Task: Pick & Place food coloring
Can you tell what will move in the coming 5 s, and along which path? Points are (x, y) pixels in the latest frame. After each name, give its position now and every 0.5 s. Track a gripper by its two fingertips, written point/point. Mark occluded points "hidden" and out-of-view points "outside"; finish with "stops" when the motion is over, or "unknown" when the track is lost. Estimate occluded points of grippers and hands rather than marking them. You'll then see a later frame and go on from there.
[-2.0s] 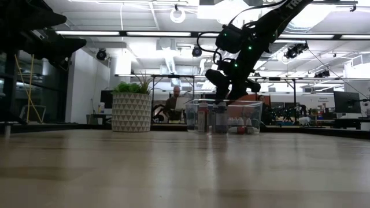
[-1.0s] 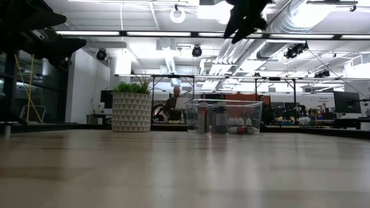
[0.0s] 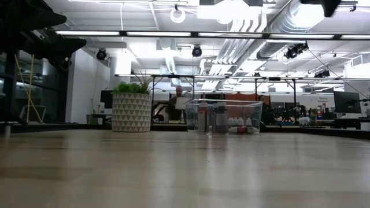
blue food coloring bottle: hidden hidden hidden hidden hidden hidden hidden (345, 57) (315, 54) (265, 50) (215, 45)
robot's right gripper: outside/(321, 16) outside outside outside outside outside outside outside (292, 8)/(295, 18) outside (197, 12)/(200, 13)

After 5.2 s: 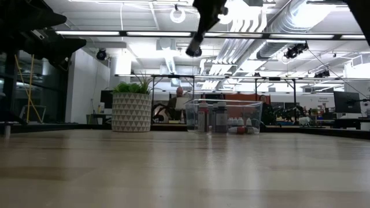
blue food coloring bottle: (195, 43) (199, 69) (202, 77) (204, 97) (206, 111) (206, 118) stops
robot's right gripper: (199, 32)/(201, 32) (202, 60)/(204, 60) (205, 66)/(207, 67) (207, 84)/(209, 85) (208, 99)/(210, 99) (209, 103)/(210, 104) (209, 101)/(210, 101) (211, 80)/(213, 80) (211, 36)/(211, 36) (191, 31)/(191, 31) (241, 35)/(241, 35)

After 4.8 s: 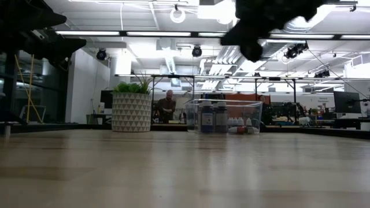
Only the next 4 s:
robot's right gripper: (213, 41)/(213, 41) (271, 24)/(271, 24) outside outside (302, 10)/(302, 10) (296, 51)/(296, 51) (294, 53)/(294, 53) stops

